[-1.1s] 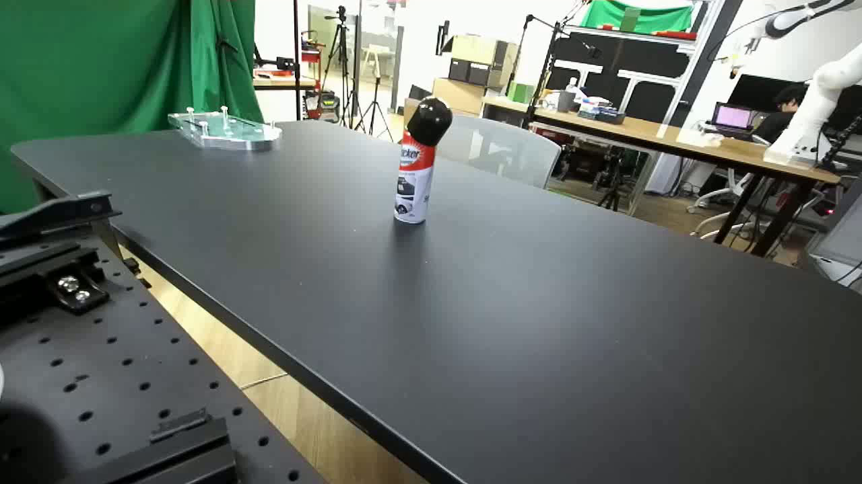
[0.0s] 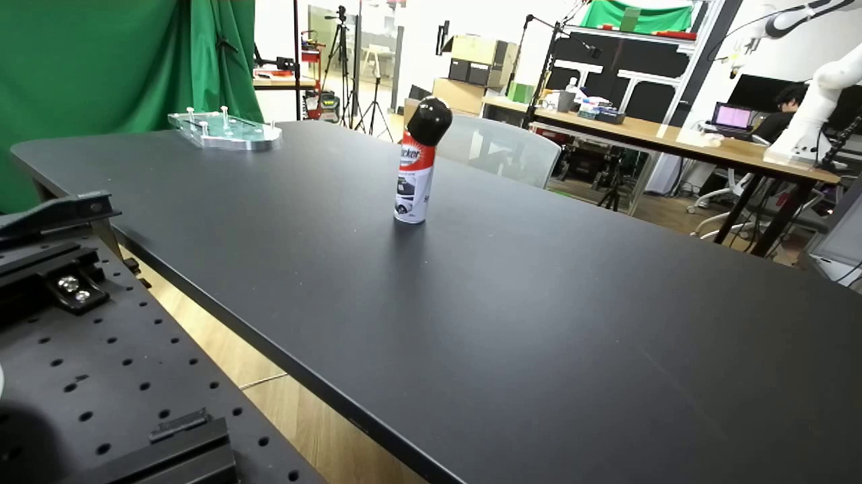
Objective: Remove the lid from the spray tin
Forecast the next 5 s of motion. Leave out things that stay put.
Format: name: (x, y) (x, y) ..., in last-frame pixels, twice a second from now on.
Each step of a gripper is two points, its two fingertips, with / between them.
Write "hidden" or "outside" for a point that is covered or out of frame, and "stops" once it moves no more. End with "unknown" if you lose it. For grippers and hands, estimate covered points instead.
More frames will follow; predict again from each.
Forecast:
black plastic lid: (430, 121) (430, 121) (430, 121) (430, 121) (430, 121) (430, 121) (430, 121) (430, 121) (430, 121) (432, 117) (436, 96)
gripper: outside (442, 19)/(382, 14) (471, 65)/(416, 58) (461, 86)/(413, 73) (447, 100)/(405, 82) (447, 109)/(406, 89) (450, 115)/(410, 94) (451, 118)/(413, 97) (442, 125)/(420, 110) (442, 123)/(419, 109) (450, 108)/(423, 99)

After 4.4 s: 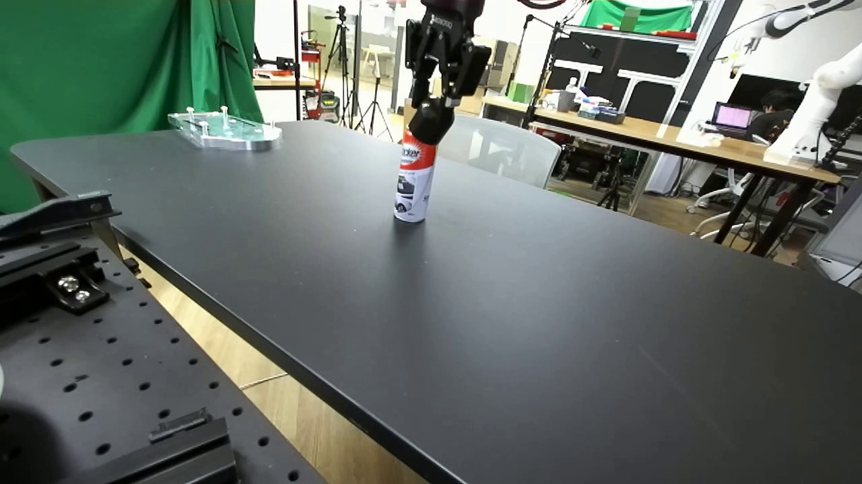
black plastic lid: (431, 121) (436, 100) (440, 80) (446, 62) (471, 77) (498, 101) (530, 157) (530, 184) (524, 207) (522, 226) (520, 242)
gripper: (443, 124)/(420, 110) (446, 114)/(420, 102) (456, 77)/(426, 71) (462, 56)/(430, 53) (468, 61)/(434, 59) (525, 91)/(486, 97) (555, 148)/(515, 151) (552, 171)/(513, 172) (541, 202)/(506, 200) (538, 227)/(507, 223) (534, 234)/(501, 229)

